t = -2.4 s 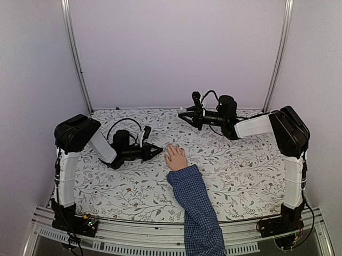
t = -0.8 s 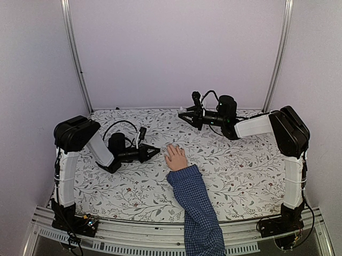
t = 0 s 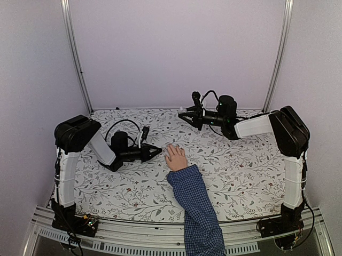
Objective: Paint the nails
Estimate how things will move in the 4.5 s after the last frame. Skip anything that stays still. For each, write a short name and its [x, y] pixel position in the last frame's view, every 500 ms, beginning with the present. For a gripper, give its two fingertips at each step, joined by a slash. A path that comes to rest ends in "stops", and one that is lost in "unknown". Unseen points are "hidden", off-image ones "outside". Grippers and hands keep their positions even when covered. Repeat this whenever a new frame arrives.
robot's left gripper: [160, 150]/[161, 150] [160, 149]/[161, 150] [160, 148]/[161, 149] [159, 149]/[160, 149] [157, 148]/[158, 148] [159, 151]/[160, 152] [160, 151]/[161, 151] [160, 150]/[161, 150] [158, 149]/[159, 149] [154, 142]/[155, 142]

